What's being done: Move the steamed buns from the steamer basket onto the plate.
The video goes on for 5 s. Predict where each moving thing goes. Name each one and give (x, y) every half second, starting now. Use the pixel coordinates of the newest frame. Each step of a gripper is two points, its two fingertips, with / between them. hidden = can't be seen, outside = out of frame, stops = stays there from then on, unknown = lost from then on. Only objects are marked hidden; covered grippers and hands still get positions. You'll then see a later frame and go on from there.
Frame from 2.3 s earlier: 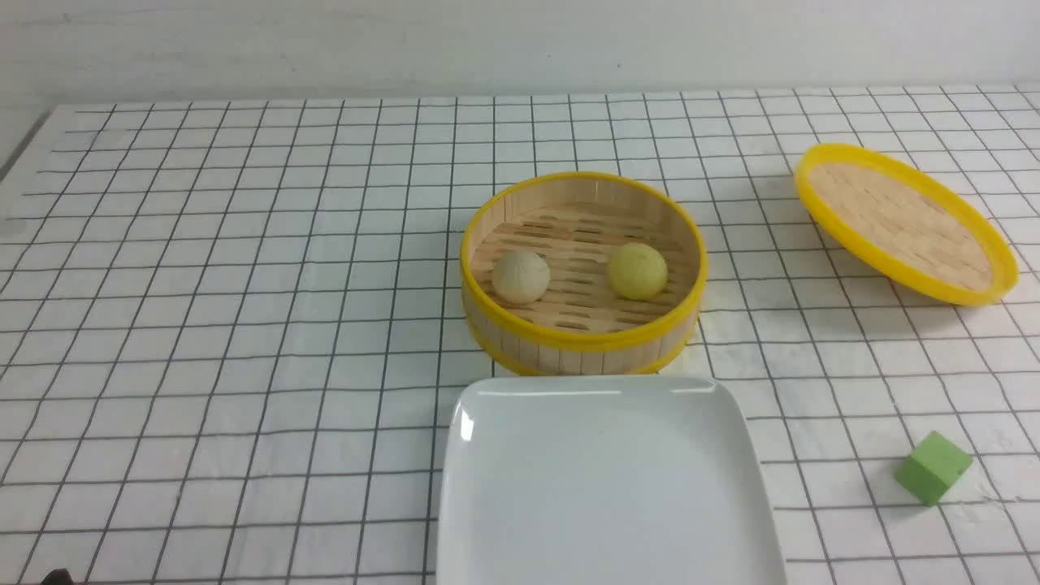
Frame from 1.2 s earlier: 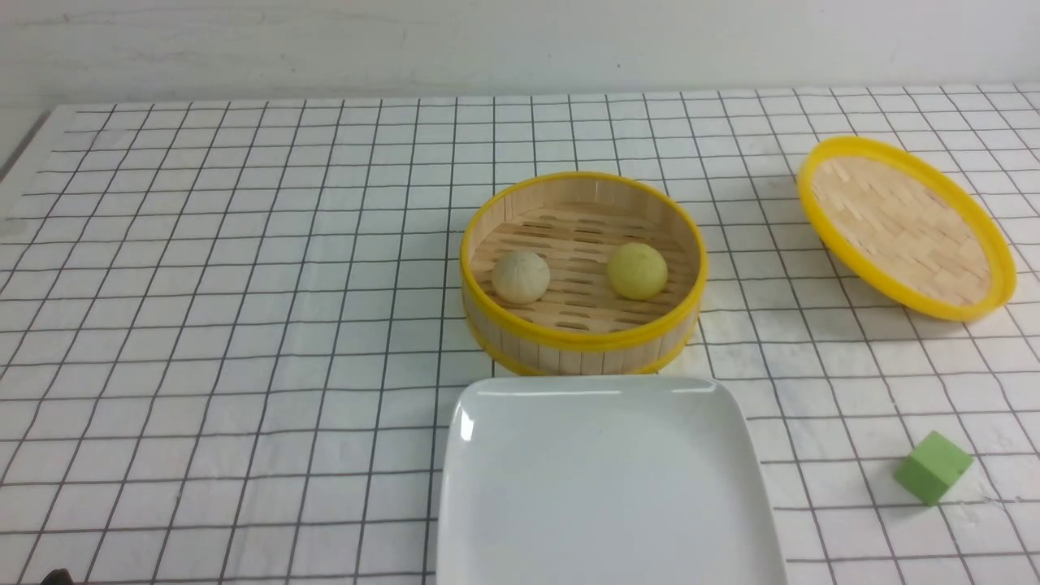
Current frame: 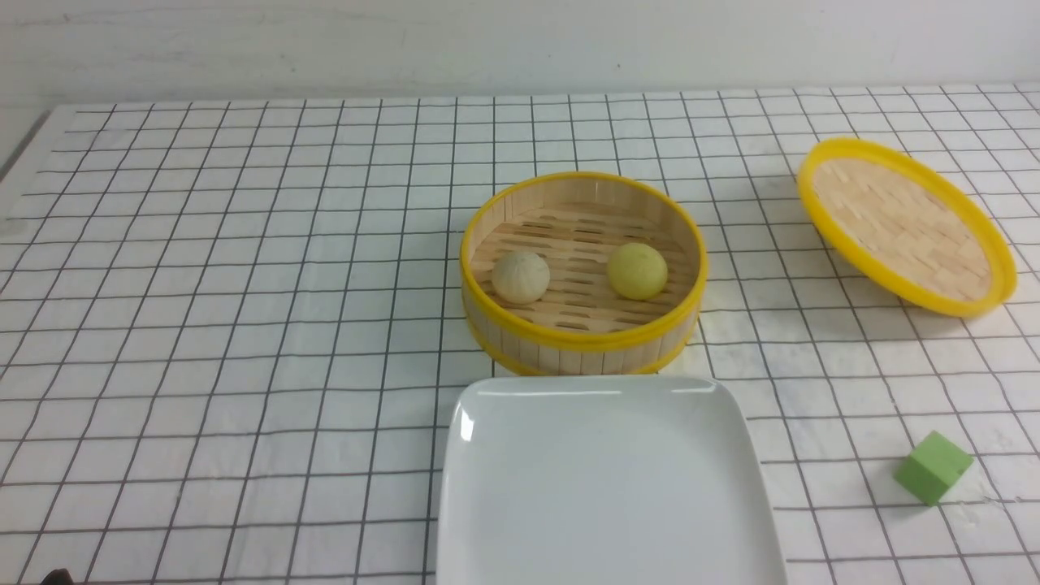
robot's left gripper: outside outside outside outside outside/(39, 543) outside/(11, 490) outside outside/(62, 404) (213, 373)/(265, 384) (229, 369)/(279, 384) (218, 360)/(269, 373)
robot's right gripper: outside outside outside outside outside outside outside (997, 174)/(1015, 166) (728, 165)/(747, 153) (633, 244)/(653, 224) (634, 273)/(653, 252)

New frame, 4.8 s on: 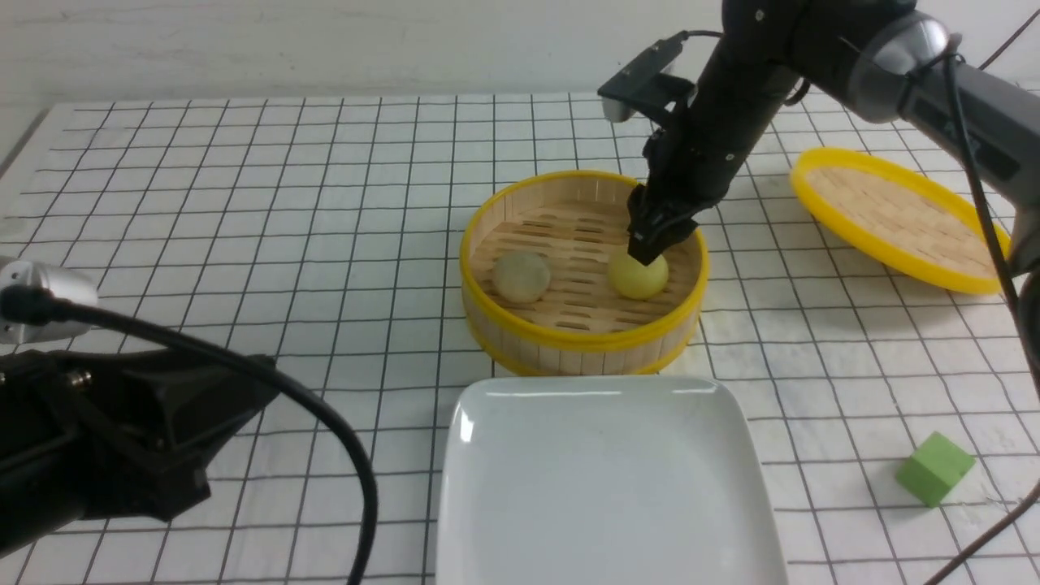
yellow steamed bun: (637, 270) (638, 272) (640, 180) (667, 187) (682, 308) (679, 434) (695, 449) stops
robot's left gripper: (219, 360)/(270, 374) (216, 358)/(267, 371) (214, 357)/(266, 370) (211, 354)/(264, 367) (211, 353)/(263, 365) (213, 353)/(265, 366) (213, 353)/(265, 366) (215, 344)/(267, 356) (282, 300)/(323, 311) (375, 228)/(402, 243) (475, 188)/(508, 214)
robot's right gripper: (635, 257)/(655, 236) (634, 277)/(650, 260) (636, 201)/(637, 200) (686, 88)/(688, 88) (712, 425)/(714, 423) (679, 431)/(681, 429) (691, 450)/(704, 434) (697, 326)/(748, 277) outside outside outside

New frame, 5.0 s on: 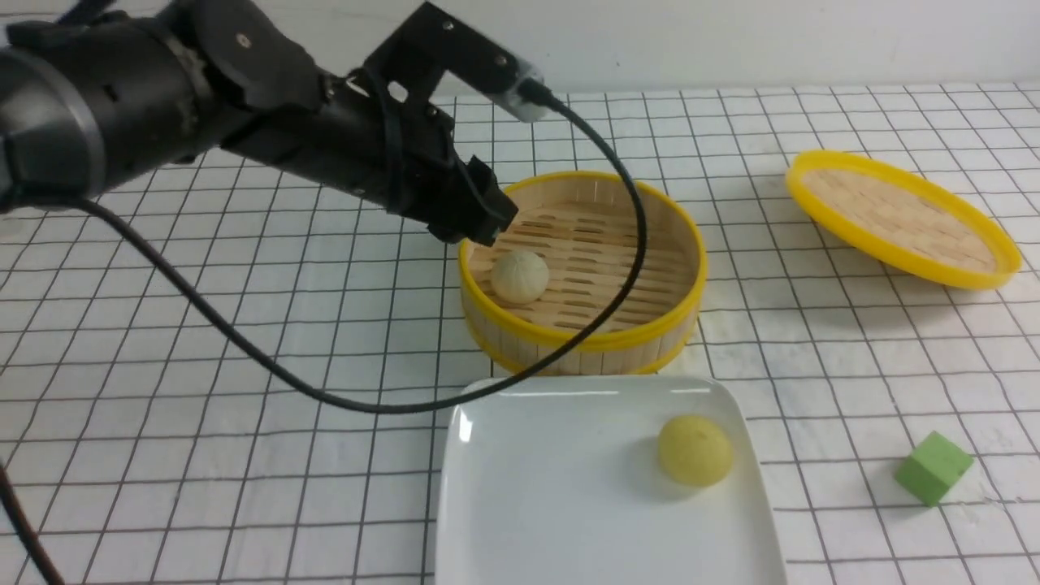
beige steamed bun: (520, 275) (520, 275) (518, 280) (517, 281) (517, 281) (518, 280) (516, 291) (505, 322) (508, 362) (531, 413) (554, 465)
robot's left gripper: (475, 188)/(508, 214) (492, 250)/(522, 273) (524, 246)/(539, 258) (528, 272)/(528, 272) (521, 261)/(543, 281) (518, 264)/(544, 285) (531, 258)/(533, 259) (520, 157)/(523, 159) (539, 406)/(542, 408) (562, 442)/(564, 444) (559, 437)/(573, 449)

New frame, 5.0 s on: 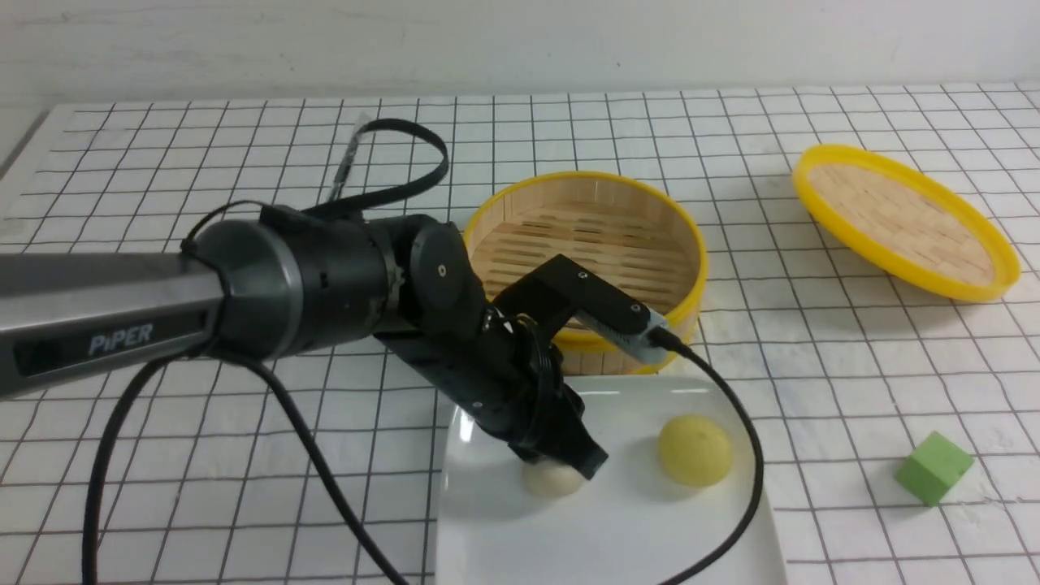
beige steamed bun: (554, 465) (564, 473) (573, 480) stops
robot's left gripper: (559, 437)/(573, 449) (547, 377)/(598, 420) outside/(394, 29) outside outside outside/(51, 470) (49, 437)/(136, 496) (49, 481)/(116, 528) outside/(58, 496) outside outside

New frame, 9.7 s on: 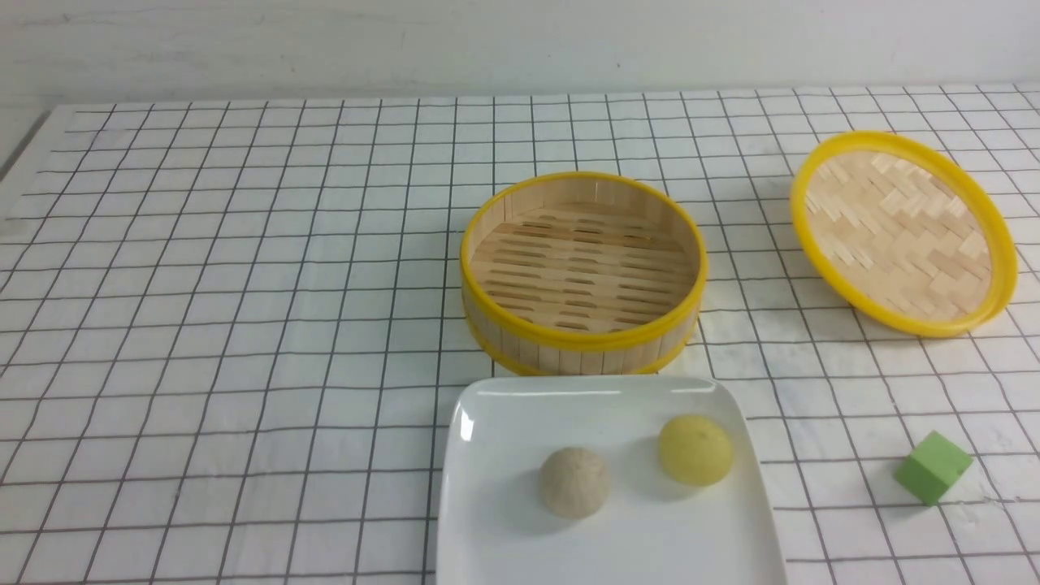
robot's left gripper: outside outside outside/(54, 452) outside/(54, 563) outside outside stops

